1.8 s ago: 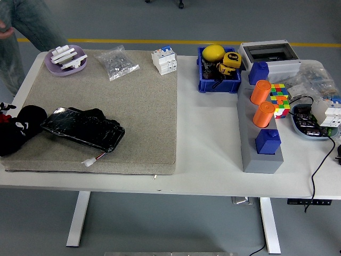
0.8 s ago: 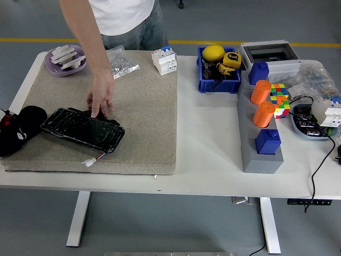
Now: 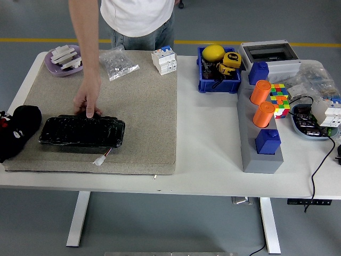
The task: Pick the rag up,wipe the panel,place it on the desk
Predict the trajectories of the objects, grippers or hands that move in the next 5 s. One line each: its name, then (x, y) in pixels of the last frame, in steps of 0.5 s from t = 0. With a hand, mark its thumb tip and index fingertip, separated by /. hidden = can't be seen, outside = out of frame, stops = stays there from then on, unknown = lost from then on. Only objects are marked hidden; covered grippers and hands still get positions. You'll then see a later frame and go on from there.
black rag with red patch: (13, 132) (8, 123) (26, 126) (43, 129) (65, 131) (92, 135) (111, 140) (97, 135) (72, 129) (47, 127) (40, 127)
five-fingered robot hand: (20, 139)/(11, 118) (13, 129)/(4, 108) (32, 132)/(23, 110) (51, 136)/(42, 112) (72, 139)/(66, 115) (96, 145)/(96, 118) (116, 150)/(118, 123) (102, 145)/(99, 117) (78, 139)/(71, 113) (55, 135)/(45, 111) (48, 135)/(38, 111)
human hand on the right: (175, 2)/(176, 4) (176, 4)/(178, 7) (176, 2)/(177, 6) (177, 3)/(178, 7) (176, 3)/(177, 6) (176, 2)/(177, 5) (185, 4)/(186, 8) outside outside outside outside

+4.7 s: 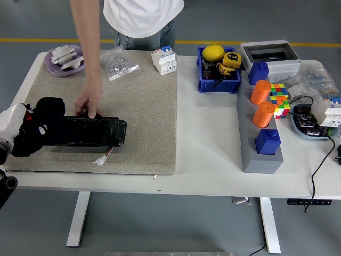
black rag with red patch: (37, 127) (46, 128) (76, 131) (100, 134) (111, 137) (98, 133) (72, 129) (50, 126) (40, 126) (66, 128) (96, 133)
five-fingered robot hand: (45, 135)/(35, 111) (54, 136)/(45, 112) (82, 140)/(77, 114) (106, 144)/(103, 117) (117, 148)/(115, 121) (104, 144)/(99, 117) (79, 138)/(70, 113) (58, 135)/(48, 112) (49, 135)/(38, 112) (73, 137)/(64, 112) (102, 143)/(97, 116)
human hand on the right: outside outside outside (180, 8)/(181, 12) (188, 16)/(188, 21) (183, 17)/(184, 21) stops

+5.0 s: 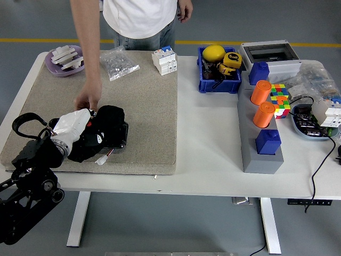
black rag with red patch: (96, 133) (105, 135) (98, 134) (75, 131) (43, 130) (24, 130) (21, 125) (20, 130) (20, 133) stops
five-fingered robot hand: (102, 143)/(97, 116) (110, 146)/(107, 118) (104, 145)/(100, 117) (82, 141)/(75, 115) (51, 139)/(41, 115) (32, 138)/(21, 114) (29, 132)/(19, 109) (28, 137)/(19, 113) (28, 138)/(22, 114) (30, 129)/(22, 102) (35, 95)/(19, 73)
human hand on the left: (93, 117)/(102, 116) (93, 117)/(101, 116) (92, 117)/(101, 116) (92, 117)/(102, 116) (91, 117)/(103, 116) (92, 116)/(103, 115) (101, 33)/(109, 40) outside outside outside outside
human hand on the right: (182, 18)/(182, 22) (181, 18)/(181, 22) (179, 18)/(179, 22) (178, 19)/(179, 23) (179, 19)/(180, 24) (178, 17)/(179, 22) (177, 23)/(180, 28) (91, 32)/(96, 35) outside outside outside

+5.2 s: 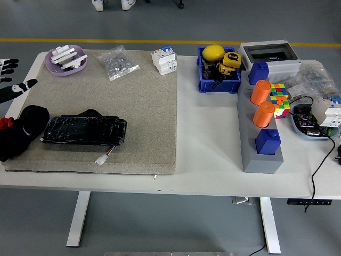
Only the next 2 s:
five-fingered robot hand: (37, 81)/(18, 61) (11, 46)/(25, 66) (7, 49)/(27, 68) (14, 54)/(31, 73) (17, 55)/(33, 76)

